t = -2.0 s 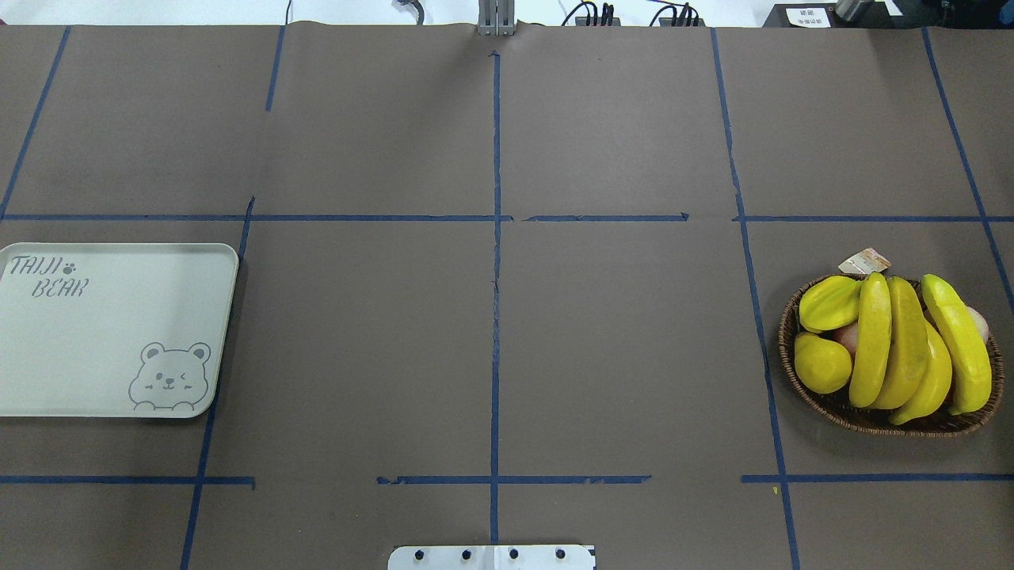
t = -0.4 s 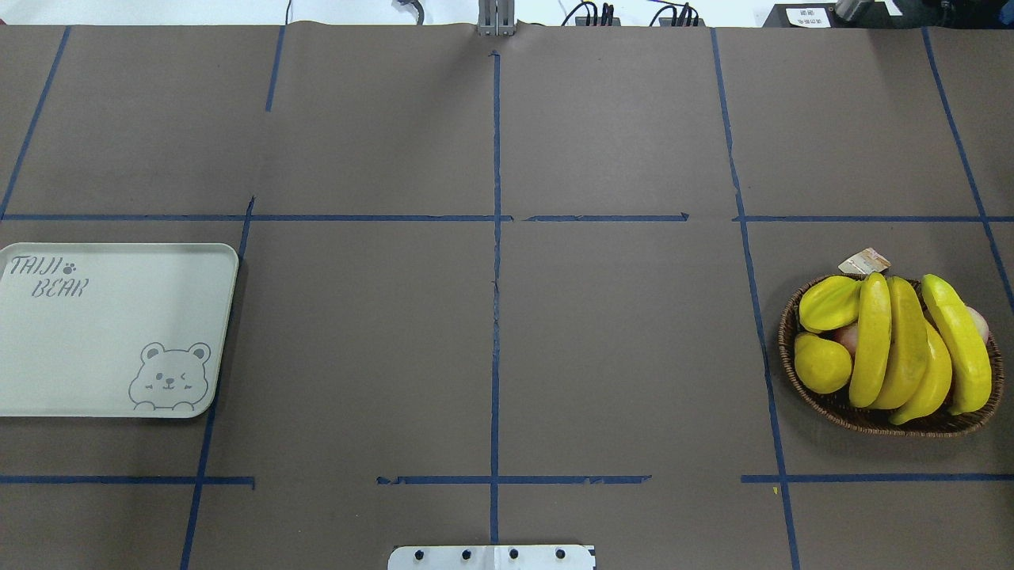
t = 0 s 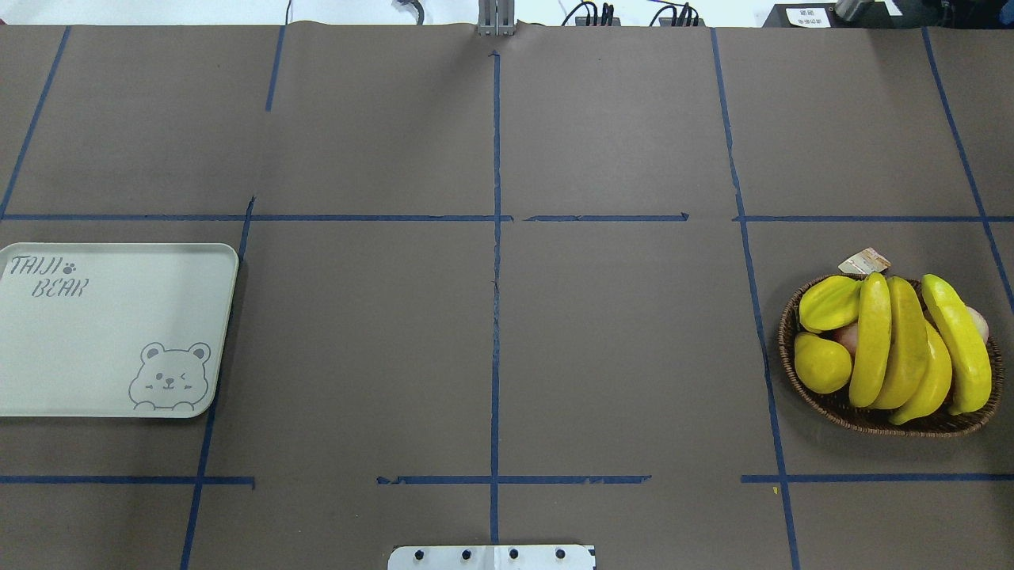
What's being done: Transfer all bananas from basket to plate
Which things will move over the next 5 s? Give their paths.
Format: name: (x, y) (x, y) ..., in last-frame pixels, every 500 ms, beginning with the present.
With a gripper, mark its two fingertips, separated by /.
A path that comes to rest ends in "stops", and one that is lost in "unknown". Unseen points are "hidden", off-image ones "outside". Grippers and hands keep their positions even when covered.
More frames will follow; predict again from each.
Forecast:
yellow banana: (962, 342) (962, 342) (962, 342) (962, 342) (962, 342) (962, 342) (963, 342) (966, 341) (973, 339) (1002, 333) hidden
robot's right gripper: outside outside outside (990, 351)/outside (970, 365)/(1011, 360) (964, 371)/(1004, 365) (961, 371)/(1000, 365) (961, 374)/(992, 369) (971, 374)/(993, 371) (1010, 385)/outside outside

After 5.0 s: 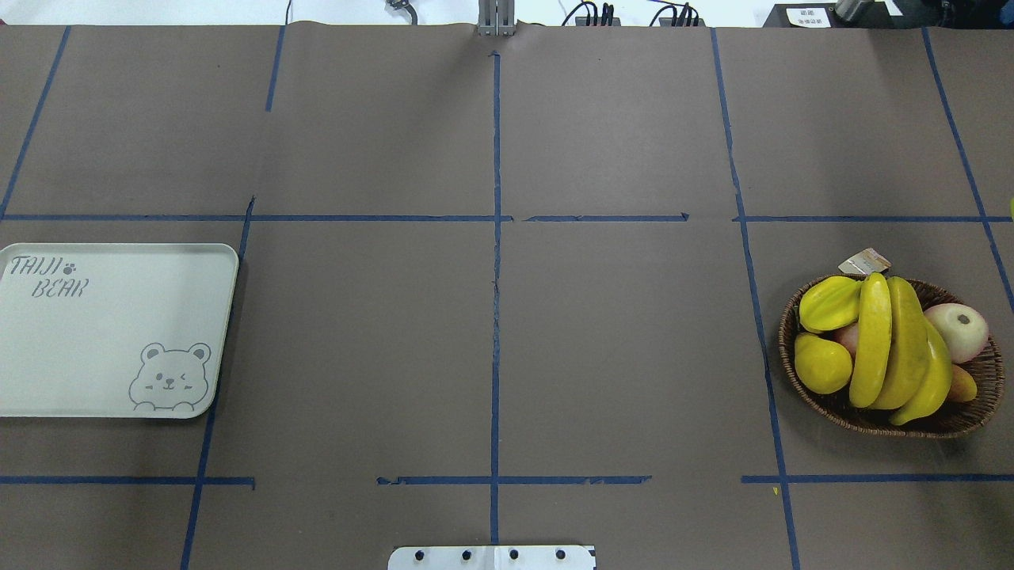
yellow banana: hidden (891, 185) (672, 187) (547, 219) (486, 244) (457, 250) (447, 256) (444, 261) (424, 263) (303, 261) (147, 280)
robot's left gripper: outside outside outside (126, 156)/(178, 142) (287, 151)/(331, 111) (400, 214)/(444, 163) (444, 248)/(488, 200) (456, 241)/(473, 222) (449, 239)/(466, 221) (317, 226)/(332, 211) (143, 266)/(161, 257)
robot's right gripper: outside (890, 213)/(912, 209) (659, 215)/(685, 216) (531, 251)/(559, 255) (468, 281)/(496, 286) (440, 285)/(469, 289) (430, 290)/(460, 294) (428, 297)/(458, 301) (411, 295)/(482, 304) (436, 289)/(511, 299) (492, 266)/(563, 280)

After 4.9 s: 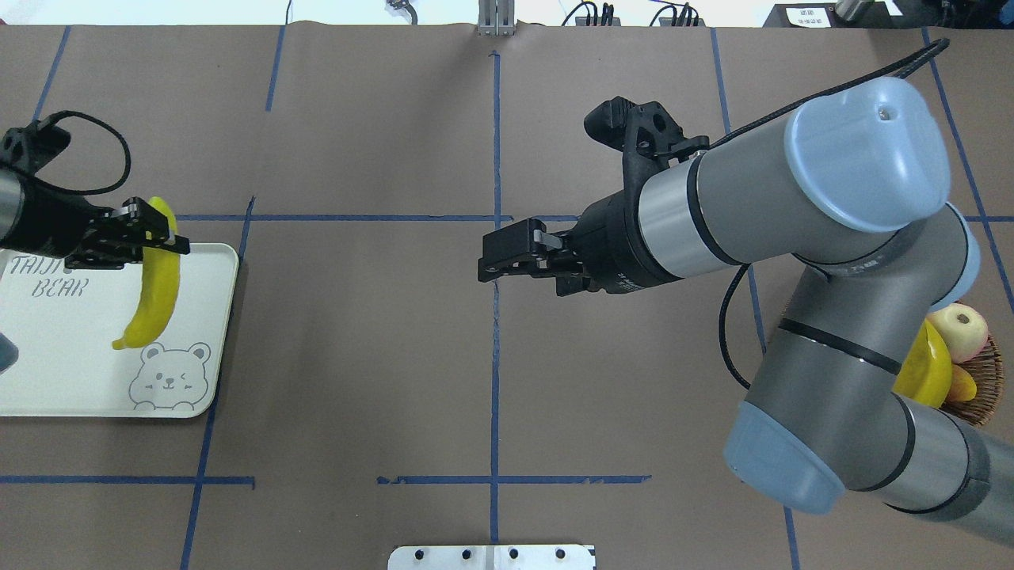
yellow banana: (155, 277) (115, 293) (75, 309) (43, 321) stops
robot's left gripper: (175, 258)/(191, 248) (75, 290)/(95, 282) (45, 299)/(66, 293) (4, 290)/(46, 284) outside/(41, 248) outside/(58, 225) (6, 233)/(66, 219) (16, 227)/(75, 211) stops
robot's right gripper: (484, 272)/(555, 285) (510, 251)/(580, 267) (514, 250)/(584, 267) (518, 249)/(587, 266) (607, 261)/(672, 280) (717, 284)/(781, 305) (794, 299)/(867, 314) (812, 318)/(888, 327) (819, 326)/(891, 335) (844, 335)/(906, 343) (842, 347)/(900, 354)

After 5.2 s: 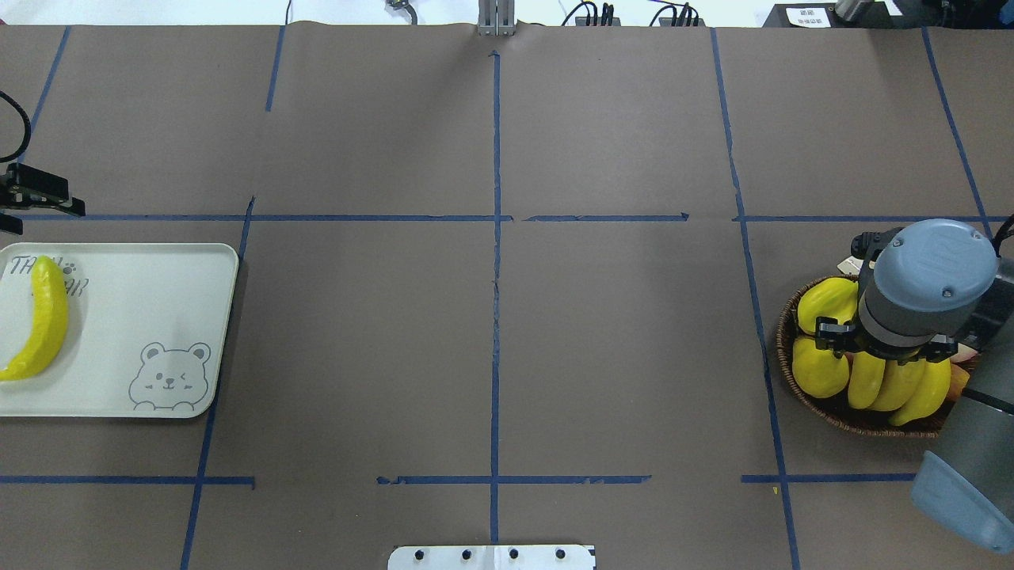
yellow banana: (870, 340) (874, 342) (875, 345) (891, 322) (881, 274) (701, 269) (538, 299) (461, 299) (443, 297) (431, 298) (430, 299)
robot's left gripper: (22, 227)/(80, 211) (22, 227)/(80, 211) (22, 226)/(81, 210) (21, 226)/(80, 210) (23, 227)/(82, 211) (77, 208)/(132, 191) (206, 201)/(253, 166) (330, 231)/(377, 183) (373, 251)/(422, 204) (403, 281)/(453, 236) (422, 287)/(455, 259)
robot's right gripper: (840, 352)/(897, 358) (847, 356)/(899, 361) (855, 356)/(896, 361) (882, 335)/(917, 339) (866, 283)/(904, 284) (684, 278)/(717, 277) (530, 312)/(558, 313) (453, 312)/(483, 312) (426, 306)/(457, 306) (420, 304)/(451, 304) (418, 305)/(449, 304)

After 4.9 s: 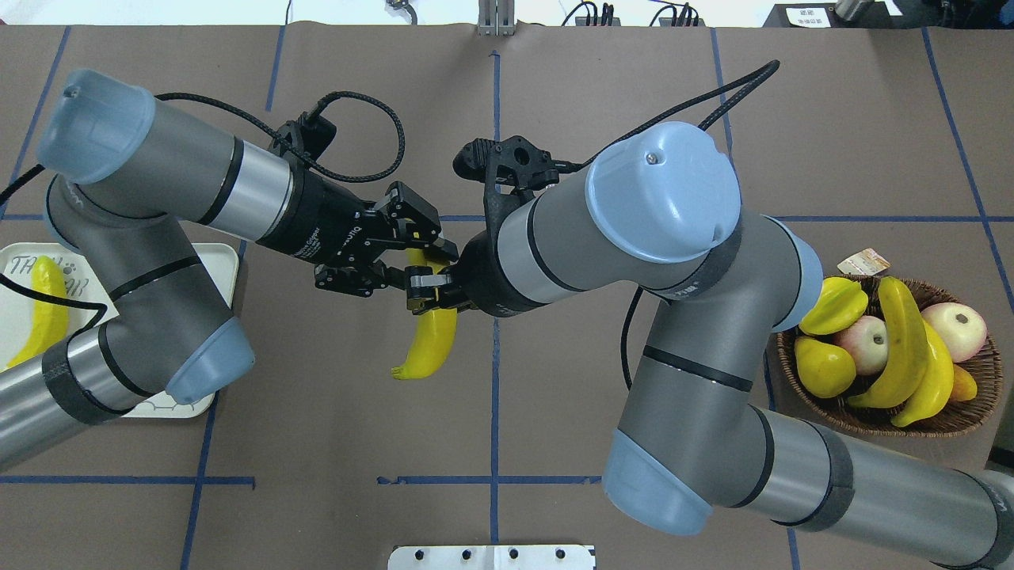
yellow banana: (431, 298) (425, 305) (385, 286) (236, 288) (110, 306) (70, 314) stops
robot's left gripper: (415, 289)/(458, 253) (427, 283)/(446, 269) (401, 267)/(419, 253) (252, 255)/(269, 244) (108, 292)/(127, 285) (69, 298)/(89, 293) (43, 295)/(91, 286) (28, 273)/(88, 257) (37, 261)/(97, 244) (44, 256)/(104, 239) (47, 255)/(107, 238)
robot's right gripper: (418, 305)/(449, 304) (411, 304)/(457, 303) (397, 298)/(475, 300) (472, 256)/(544, 263) (531, 225)/(599, 236) (543, 221)/(610, 233) (562, 204)/(628, 218) (661, 211)/(732, 220) (802, 288)/(876, 287) (861, 332)/(933, 333) (858, 339)/(924, 348)

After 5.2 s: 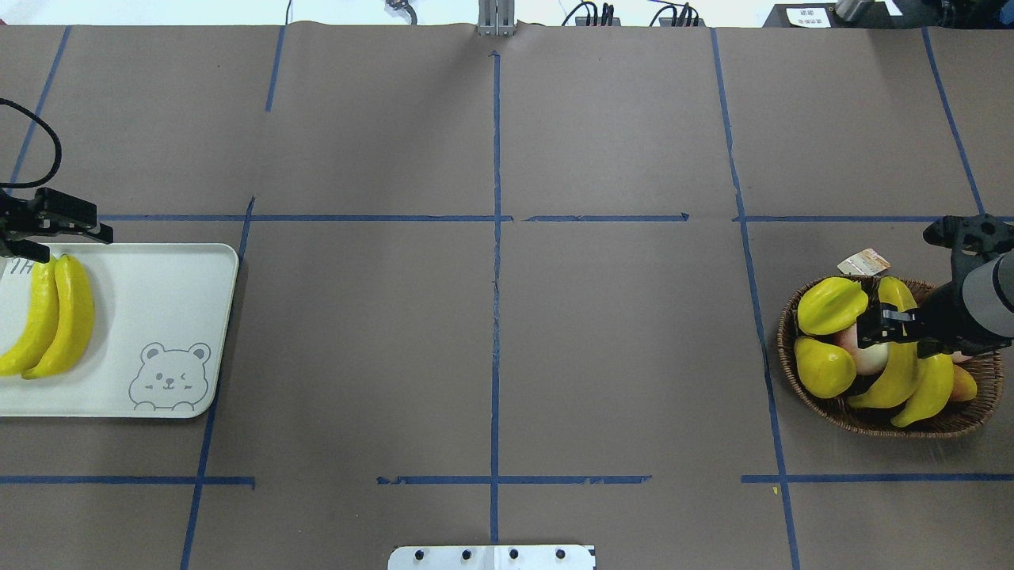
yellow banana: (900, 345) (900, 345) (900, 345) (899, 344) (894, 344) (892, 344) (892, 343) (897, 339) (914, 333) (842, 283) (737, 255)
robot's left gripper: (49, 255)/(109, 238) (51, 253)/(111, 237) (52, 254)/(111, 237) (52, 254)/(112, 238) (51, 255)/(111, 238) (51, 255)/(111, 238) (51, 255)/(111, 238) (51, 255)/(111, 238) (51, 255)/(111, 238) (75, 247)/(134, 231) (220, 232)/(275, 211)
robot's right gripper: (860, 341)/(919, 350) (867, 347)/(921, 356) (873, 354)/(929, 364) (882, 359)/(939, 370) (875, 354)/(918, 362) (876, 354)/(915, 361) (874, 355)/(913, 362) (875, 353)/(905, 358) (916, 353)/(947, 359) (828, 292)/(858, 293) (637, 266)/(666, 265)

